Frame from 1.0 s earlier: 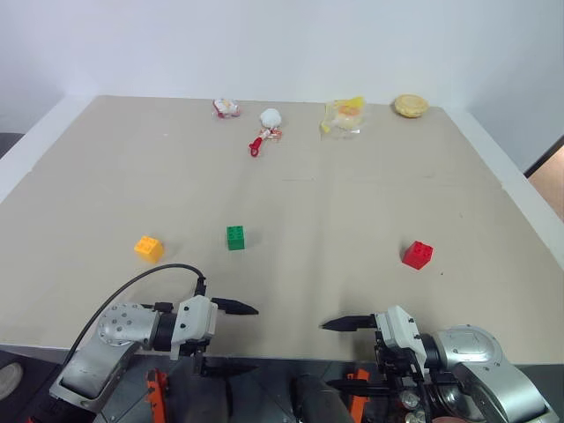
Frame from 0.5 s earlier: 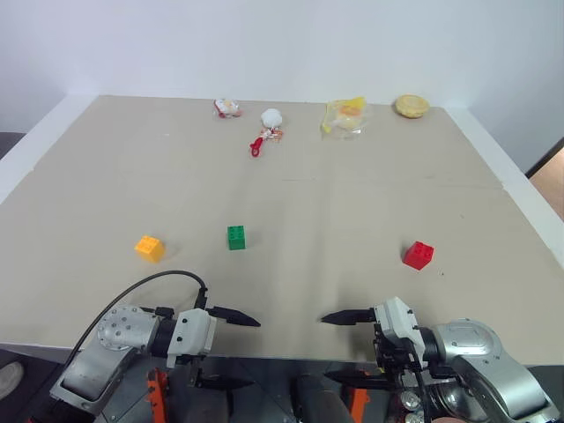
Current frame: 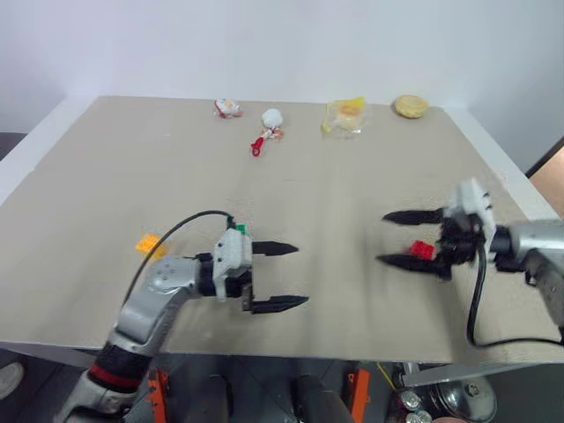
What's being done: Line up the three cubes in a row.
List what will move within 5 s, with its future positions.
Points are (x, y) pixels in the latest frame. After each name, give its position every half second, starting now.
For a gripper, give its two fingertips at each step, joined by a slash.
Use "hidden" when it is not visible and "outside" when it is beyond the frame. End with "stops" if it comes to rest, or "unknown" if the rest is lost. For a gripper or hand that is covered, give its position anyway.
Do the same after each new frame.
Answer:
red cube: (418, 255) (418, 255) (418, 252) (378, 250) (355, 269) stops
green cube: (236, 238) (236, 238) (236, 238) (236, 238) (236, 238) (236, 238) (236, 238) (235, 237) (230, 234) (226, 232) (223, 232)
left gripper: (299, 249)/(309, 298) (335, 221)/(353, 267) (336, 217)/(356, 261) (292, 243)/(304, 285) (277, 253)/(285, 298) (264, 232)/(281, 270) (216, 210)/(251, 223) (223, 224)/(259, 232) (211, 226)/(243, 229) (211, 225)/(238, 227) (213, 223)/(234, 225)
right gripper: (382, 218)/(375, 257) (417, 226)/(408, 257) (413, 238)/(404, 257) (372, 238)/(367, 261) (346, 258)/(345, 281) (329, 249)/(337, 287) (312, 210)/(313, 253) (308, 210)/(306, 251) stops

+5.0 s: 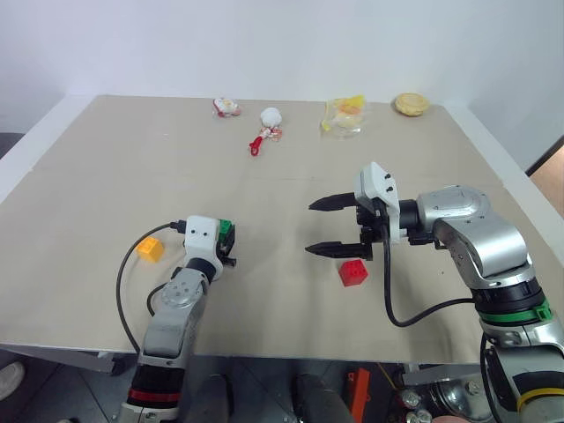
green cube: (223, 232) (262, 255) (294, 271) (303, 277) stops
yellow cube: (150, 249) (150, 249) (150, 248) (152, 248) (152, 248) hidden hidden (151, 248) (149, 247) (207, 257) (258, 263)
left gripper: (213, 223)/(234, 225) (262, 245)/(277, 260) (301, 261)/(307, 283) (311, 267)/(316, 290) (295, 259)/(303, 286) (215, 224)/(241, 238) (154, 215)/(191, 220) (139, 228)/(176, 233) (142, 236)/(170, 238) (216, 248)/(226, 261) (273, 258)/(275, 277)
right gripper: (308, 208)/(305, 249) (344, 220)/(342, 264) (360, 237)/(359, 283) (363, 235)/(361, 282) (356, 231)/(353, 276) (319, 207)/(316, 253) (293, 193)/(289, 237) (289, 194)/(286, 238) (289, 195)/(286, 239) (314, 215)/(314, 261) (337, 235)/(334, 282)

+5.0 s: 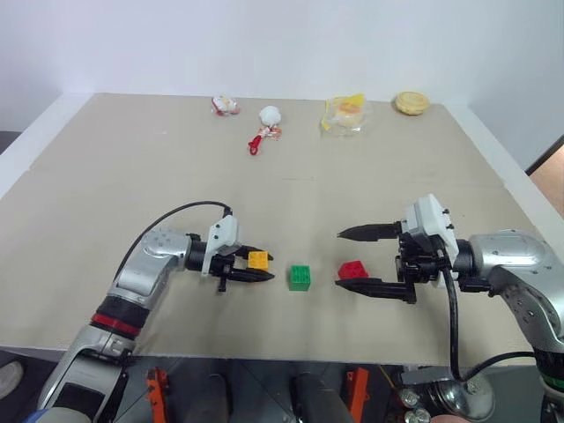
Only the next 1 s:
yellow cube: (258, 263) (249, 275) (249, 278)
left gripper: (273, 258)/(275, 277) (265, 271)/(264, 289) (265, 265)/(264, 297)

